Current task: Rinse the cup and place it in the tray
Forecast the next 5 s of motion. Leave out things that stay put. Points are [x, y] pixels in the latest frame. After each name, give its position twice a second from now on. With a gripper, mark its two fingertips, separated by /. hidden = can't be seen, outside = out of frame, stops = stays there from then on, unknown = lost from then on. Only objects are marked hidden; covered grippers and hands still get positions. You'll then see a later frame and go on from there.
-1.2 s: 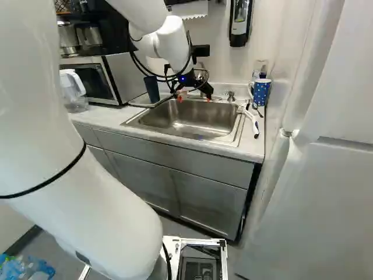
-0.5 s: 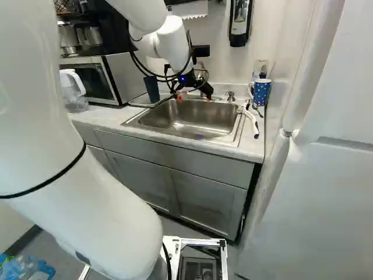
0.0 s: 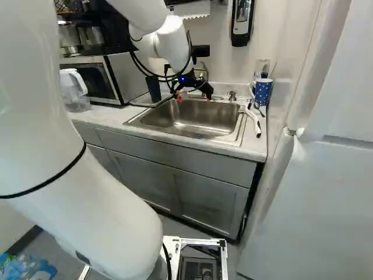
black gripper with orange fingertips: [181, 101]/[208, 101] [181, 101]/[208, 101] [181, 101]/[208, 101] [181, 101]/[208, 101] [181, 101]/[208, 101] [181, 101]/[208, 101] [181, 101]/[208, 101] [180, 102]/[207, 103] [178, 105]/[206, 106] [176, 109]/[203, 110] [172, 116]/[199, 116]

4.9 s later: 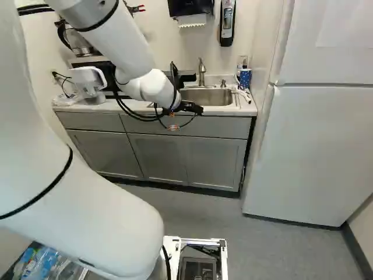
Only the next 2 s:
black gripper with orange fingertips: [173, 115]/[200, 115] [168, 121]/[195, 121] [164, 126]/[191, 127] [161, 131]/[188, 132] [159, 134]/[186, 134]

